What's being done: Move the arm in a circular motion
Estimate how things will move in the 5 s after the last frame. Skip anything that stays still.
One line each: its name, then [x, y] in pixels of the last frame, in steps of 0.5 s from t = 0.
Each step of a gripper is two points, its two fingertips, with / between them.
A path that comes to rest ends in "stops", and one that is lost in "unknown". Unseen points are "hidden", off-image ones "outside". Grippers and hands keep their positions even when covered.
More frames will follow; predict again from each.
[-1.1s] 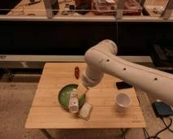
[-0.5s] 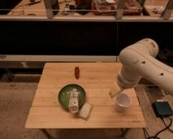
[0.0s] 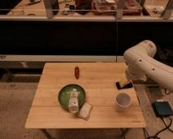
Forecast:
robot's right gripper: [140, 81]/[120, 87] [131, 72]/[114, 77] [114, 68]/[98, 73] [97, 69]/[81, 77] [88, 81]/[71, 94] [114, 90]/[96, 103] [143, 89]/[122, 99] [140, 77]/[122, 86] [124, 70]/[108, 79] [108, 72]/[93, 81] [94, 80]/[78, 92]

